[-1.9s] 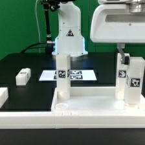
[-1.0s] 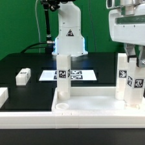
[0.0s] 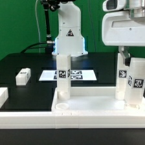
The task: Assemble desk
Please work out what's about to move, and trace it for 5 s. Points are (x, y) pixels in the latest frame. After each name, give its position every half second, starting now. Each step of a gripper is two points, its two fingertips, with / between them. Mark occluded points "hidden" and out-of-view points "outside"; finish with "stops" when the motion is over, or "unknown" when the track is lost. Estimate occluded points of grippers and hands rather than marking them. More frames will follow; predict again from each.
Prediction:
white desk leg: (136, 82) (136, 82) (135, 83) (133, 83) (132, 83) (131, 83) (133, 83) (133, 83) stops
gripper: (132, 65)/outside (124, 68)/outside (129, 68)/outside (130, 68)/(139, 70) (131, 68)/(138, 71) (122, 71)/outside (124, 69)/outside (130, 70)/outside (130, 69)/(140, 71) (130, 69)/(137, 72) (126, 69)/outside

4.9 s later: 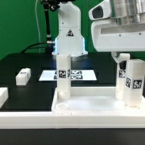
gripper: (128, 69)/outside (121, 71)/outside (125, 75)/outside (129, 74)/(143, 75) (131, 74)/(139, 77) (136, 75)/(138, 78) (127, 76)/outside (121, 75)/outside (127, 75)/outside (129, 74)/(136, 77) (130, 74)/(135, 78)

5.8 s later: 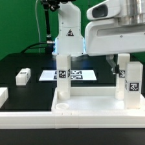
white desk leg: (133, 85) (133, 85) (134, 86) (134, 86) (133, 86) (132, 86) (130, 86) (128, 86) (127, 86) stops
white desk top: (97, 102) (97, 102) (97, 102) (97, 102) (97, 102) (96, 101) (94, 101) (93, 100) (92, 100) stops
gripper: (119, 75)/outside (126, 73)/outside (129, 70)/(138, 73) (131, 71)/(136, 74) (125, 71)/outside (121, 75)/outside (128, 76)/(143, 75) (128, 75)/(136, 78) (129, 75)/(133, 80) (125, 71)/(144, 75) (116, 73)/(144, 75)

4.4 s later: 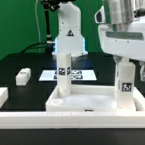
white desk leg: (126, 86) (126, 86) (123, 86) (117, 85) (113, 85) (113, 85) stops
white desk top: (92, 100) (92, 100) (90, 99) (88, 97) (86, 97) (86, 98) stops
white desk leg: (64, 71) (64, 71) (65, 70) (68, 66) (69, 65) (68, 67) (67, 68) stops
gripper: (125, 73)/(142, 79) (120, 72)/outside (117, 75)/(144, 75) (117, 75)/(131, 76) (106, 74)/(117, 77) (102, 73)/(120, 78) (75, 53)/(97, 54) (76, 54)/(98, 56) (39, 40)/(63, 38) (32, 44)/(59, 41) (15, 55)/(41, 52)

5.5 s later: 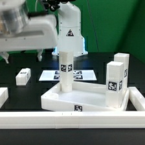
white desk leg: (23, 77) (23, 77) (23, 77) (24, 77) (24, 77) (24, 72) (23, 64) (22, 58) (23, 57) (25, 50) (34, 48)
gripper: (13, 61)/(36, 59) (13, 63)/(36, 62) (7, 70)/(27, 68) (7, 73)/(27, 71) (13, 77)/(30, 76) (17, 77)/(25, 76) (17, 77)/(25, 76) (15, 56)/(24, 54) (20, 48)/(29, 47) (14, 39)/(25, 38) (36, 25)/(48, 24)

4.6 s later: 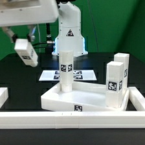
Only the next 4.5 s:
white desk leg: (26, 53) (36, 47) (39, 49) (40, 54) (42, 55) (47, 59) (52, 68) (53, 72) (53, 75) (52, 76)
white desk leg: (67, 68) (67, 68) (67, 68) (67, 68) (67, 68) (67, 68) (67, 68) (67, 68) (65, 68) (64, 68)
white desk leg: (121, 73) (121, 73) (121, 73) (121, 73) (121, 73) (121, 73) (121, 73) (121, 73) (119, 72) (118, 72)
gripper: (17, 41)/(28, 40) (36, 23)/(49, 22) (33, 28)/(45, 28) (40, 32)/(52, 33) (29, 26)/(41, 26) (45, 37)/(57, 37) (50, 47)/(62, 47) (49, 51)/(61, 52) (49, 56)/(61, 56) (44, 56)/(66, 57)

